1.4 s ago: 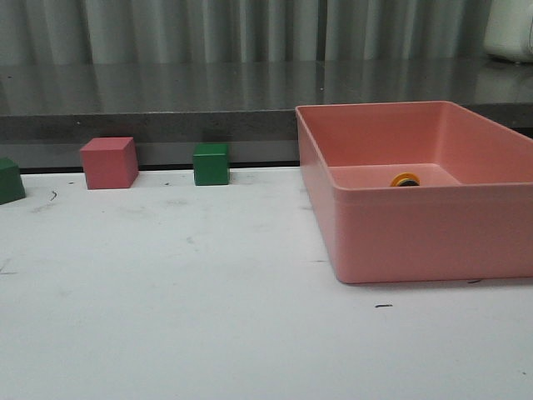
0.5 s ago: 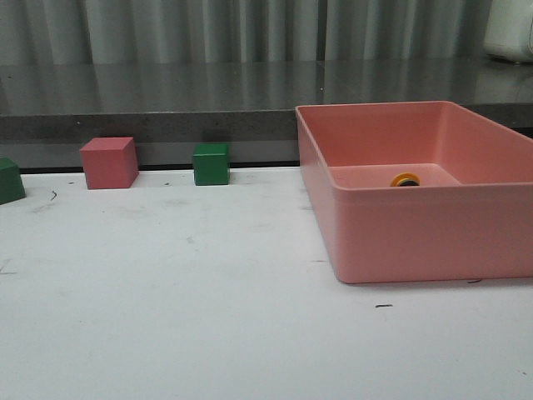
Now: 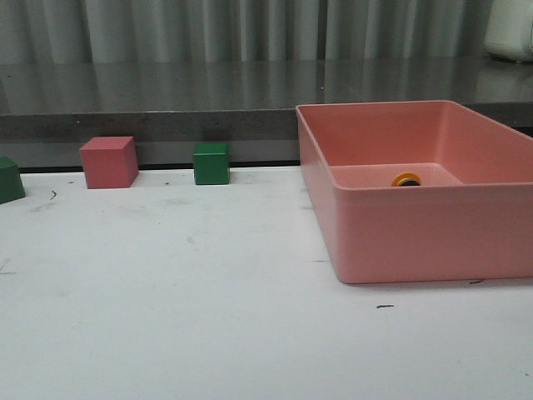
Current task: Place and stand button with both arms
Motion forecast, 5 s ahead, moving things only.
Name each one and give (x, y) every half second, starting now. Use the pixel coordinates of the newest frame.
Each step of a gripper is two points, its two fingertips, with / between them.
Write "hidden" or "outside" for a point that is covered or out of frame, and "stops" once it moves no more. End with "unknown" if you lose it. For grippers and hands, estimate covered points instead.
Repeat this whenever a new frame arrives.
yellow-capped black push button: (410, 198) (410, 198) (410, 198) (410, 198) (410, 198) (410, 198) (410, 198) (419, 188) (399, 127) (228, 71) (175, 164)
robot's right gripper: outside outside outside outside (476, 28)/outside (395, 131)/(453, 137) (384, 197)/(439, 201) (397, 214)/(428, 216) (400, 124)/(433, 127) (213, 52)/(251, 56) (131, 209)/(172, 209)

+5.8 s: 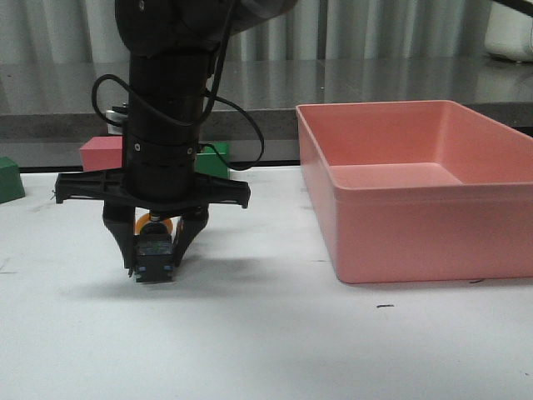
robot's left gripper: outside outside outside outside outside outside outside outside outside (53, 136)/(120, 128) (127, 219)/(184, 210)
robot's right gripper: (132, 267)/(171, 267) (117, 252)/(171, 252) (93, 115)/(108, 117) outside outside outside outside outside stops

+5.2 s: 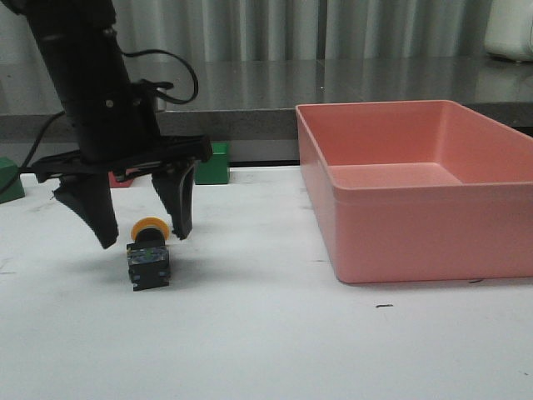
yellow-capped black push button: (149, 253) (149, 253) (149, 253) (141, 232) (110, 163) (99, 146) (103, 195) (103, 224) (97, 231) (94, 234) (94, 234)
robot's left gripper: (124, 251)/(181, 245) (131, 263)/(184, 257) (135, 274)/(182, 270) (139, 260)/(172, 258) (105, 160)/(136, 162) (102, 150)/(130, 156) (116, 199)/(142, 207) (114, 234)/(140, 243) (107, 240)/(136, 252) (99, 255)/(138, 273) (81, 180)/(128, 196)

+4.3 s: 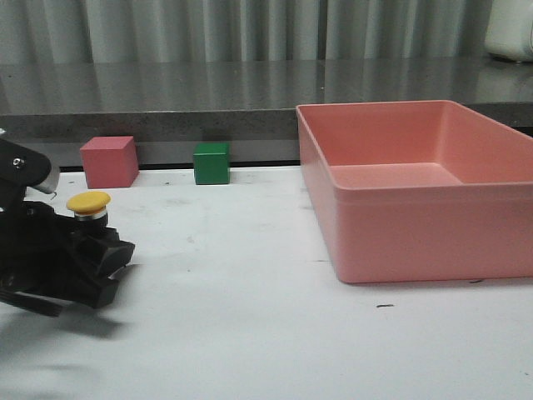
robot's left gripper: (101, 254)/(136, 270) (85, 230)/(127, 248) (79, 154)/(129, 158) outside outside outside outside outside outside outside outside

